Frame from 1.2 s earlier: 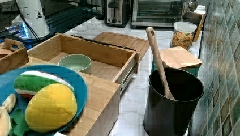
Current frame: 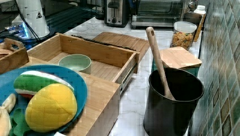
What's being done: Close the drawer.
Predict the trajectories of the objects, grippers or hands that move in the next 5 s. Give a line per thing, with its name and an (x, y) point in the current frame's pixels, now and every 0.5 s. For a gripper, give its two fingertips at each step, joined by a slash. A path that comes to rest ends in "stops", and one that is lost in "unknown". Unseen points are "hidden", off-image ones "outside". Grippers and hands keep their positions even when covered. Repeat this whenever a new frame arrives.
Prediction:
wooden drawer with black handle: (86, 62) (86, 62) (86, 62) (86, 62) (85, 62) (83, 65) (70, 79) (57, 93) (53, 97) (52, 99) (50, 101)
black robot gripper: outside outside outside outside (111, 44)/(113, 44) (105, 48)/(108, 49) (96, 57)/(98, 58) (86, 67)/(89, 67) (82, 70)/(86, 70) (81, 71)/(84, 72) (79, 73)/(82, 74)

